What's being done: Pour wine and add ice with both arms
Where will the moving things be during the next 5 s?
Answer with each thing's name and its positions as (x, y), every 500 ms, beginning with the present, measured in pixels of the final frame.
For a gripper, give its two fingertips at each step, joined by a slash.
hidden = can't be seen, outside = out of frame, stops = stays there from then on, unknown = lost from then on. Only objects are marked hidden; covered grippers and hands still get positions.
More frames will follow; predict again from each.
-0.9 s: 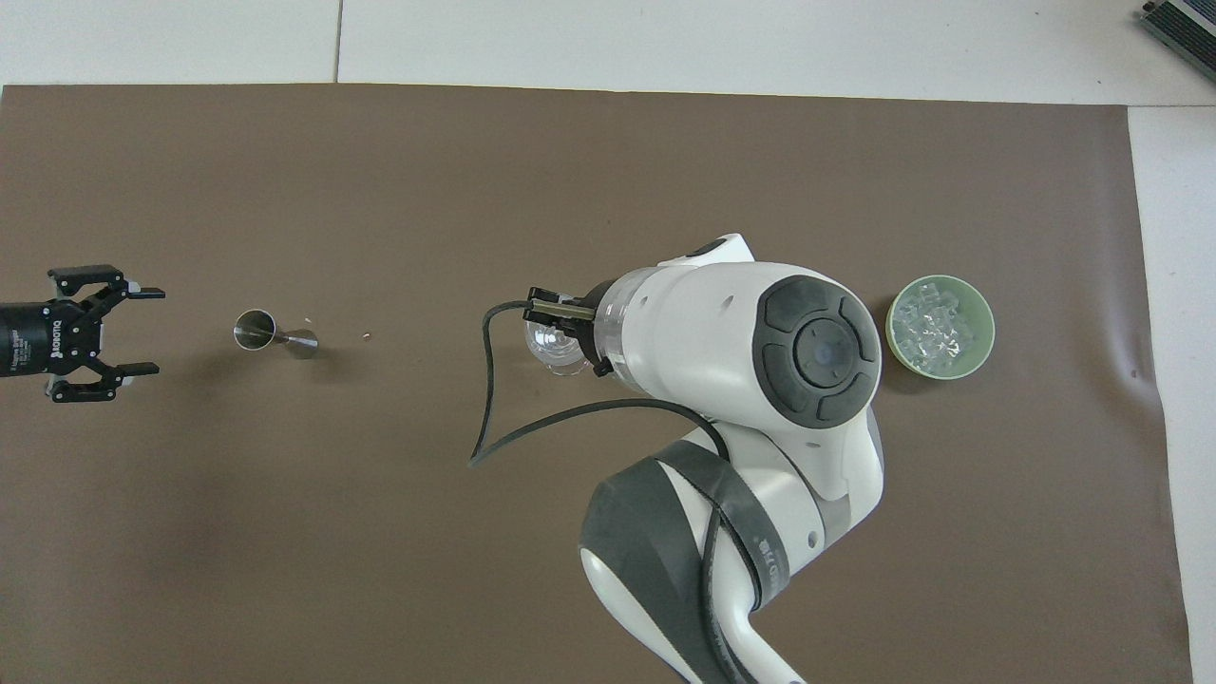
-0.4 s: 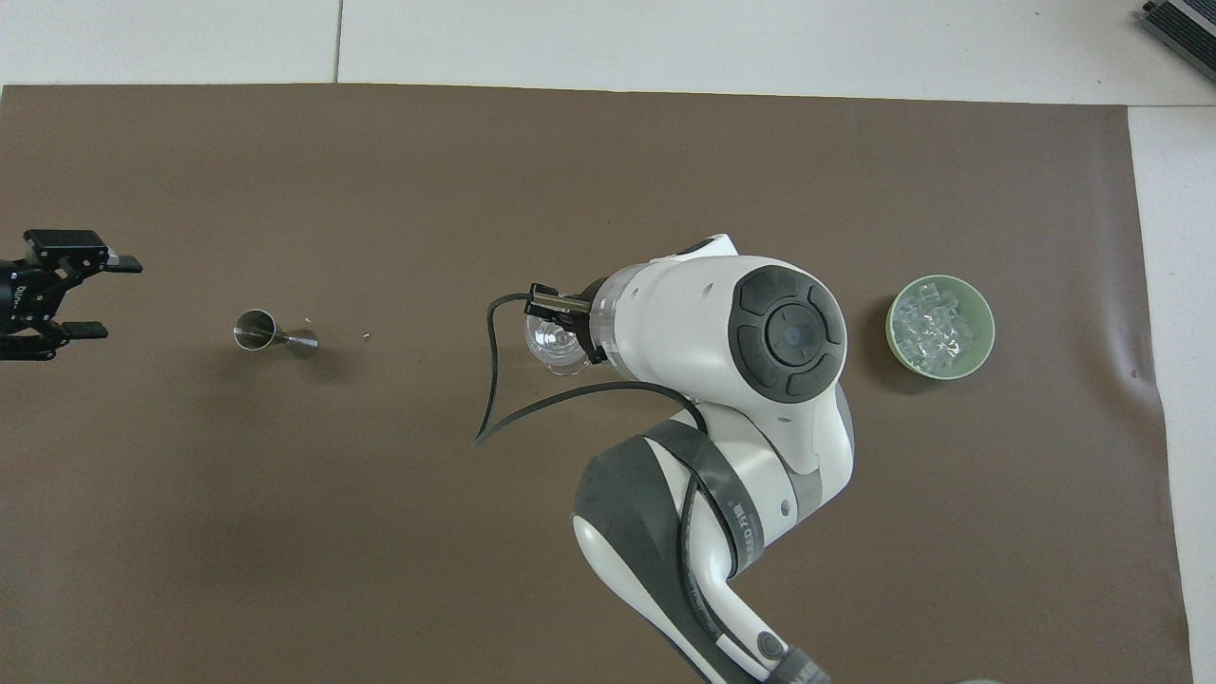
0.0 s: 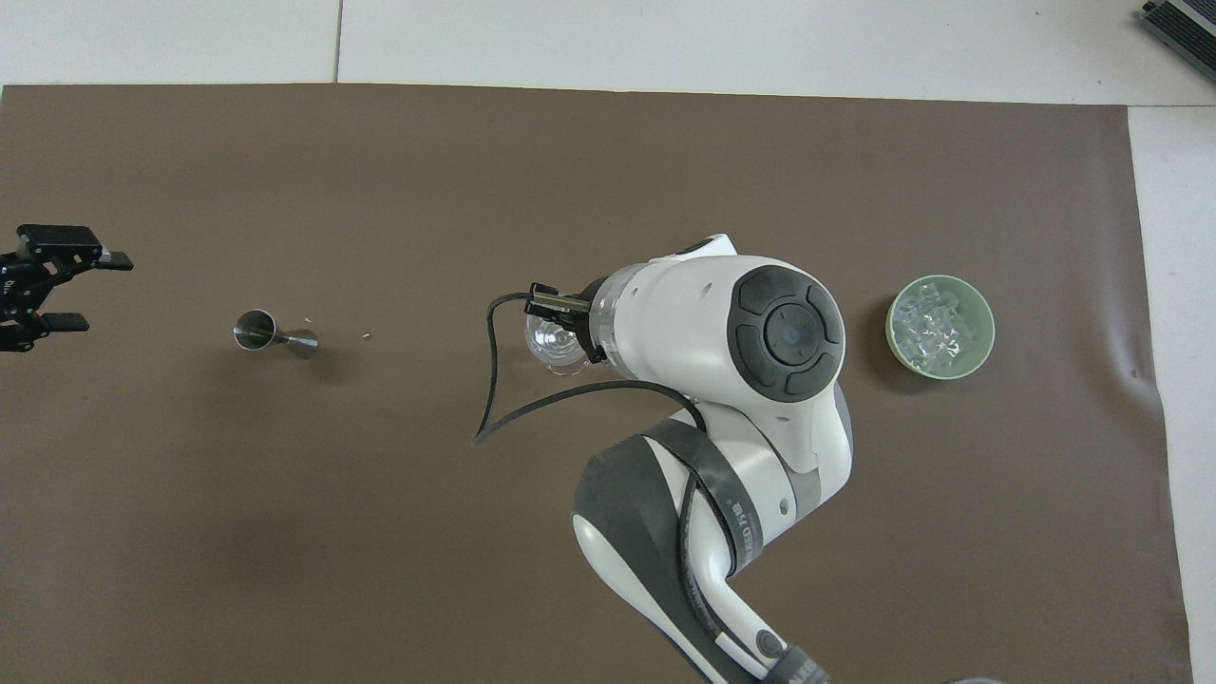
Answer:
robot's left gripper: (103, 246)/(52, 300) (106, 254)/(28, 294) (120, 272)/(20, 292) (119, 306)/(6, 310) (107, 331)/outside (112, 339)/outside (113, 343)/outside (132, 346)/(22, 349) stops
robot's right gripper: (578, 317)/(558, 311) (596, 315)/(556, 303) (710, 265)/(647, 243) (859, 256)/(786, 241) (982, 312)/(895, 299) (1079, 326)/(979, 310) (1082, 326)/(983, 312) (1074, 338)/(977, 329) stops

